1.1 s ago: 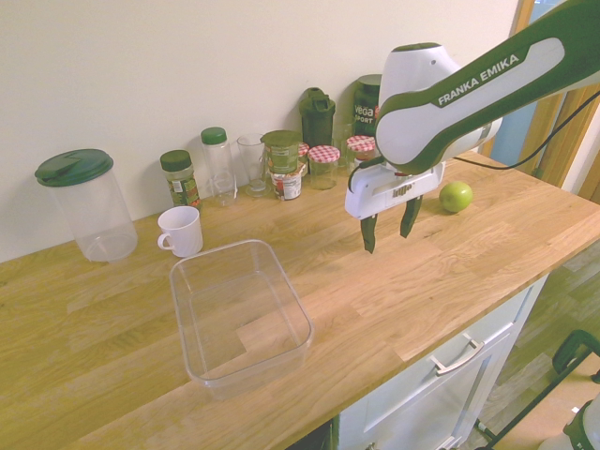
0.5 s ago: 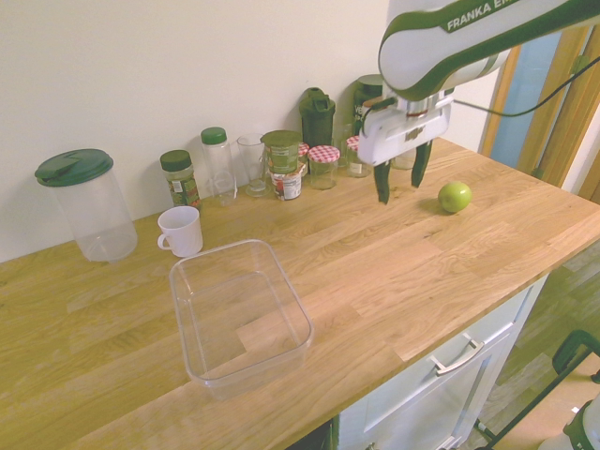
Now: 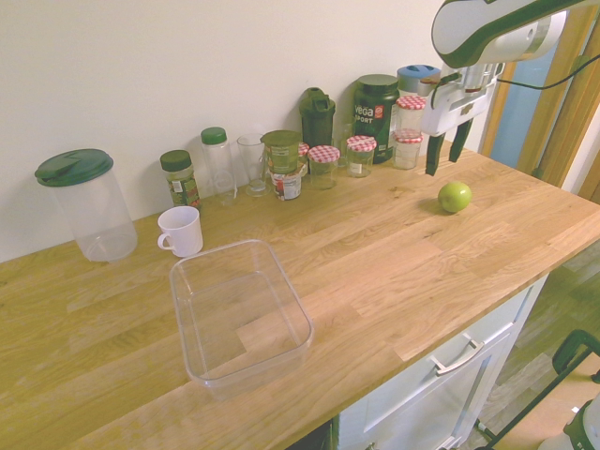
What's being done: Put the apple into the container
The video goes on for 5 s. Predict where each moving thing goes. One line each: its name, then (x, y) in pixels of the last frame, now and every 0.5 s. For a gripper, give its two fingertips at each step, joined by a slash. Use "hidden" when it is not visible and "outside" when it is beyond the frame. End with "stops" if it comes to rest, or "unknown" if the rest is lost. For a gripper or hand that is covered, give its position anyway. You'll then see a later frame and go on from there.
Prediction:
green apple: (455, 197) (455, 197) (455, 196) (456, 196) (447, 192) (388, 176) (289, 235) (245, 276) (236, 290) (238, 293) (236, 301)
robot gripper: (429, 174)/(453, 161) (438, 190)/(462, 178) (441, 198)/(464, 186) (443, 206)/(466, 193) (434, 204)/(456, 190) (373, 191)/(398, 174) (273, 255)/(302, 231) (230, 295)/(259, 270) (221, 310)/(250, 285) (220, 305)/(251, 280) (206, 279)/(244, 253)

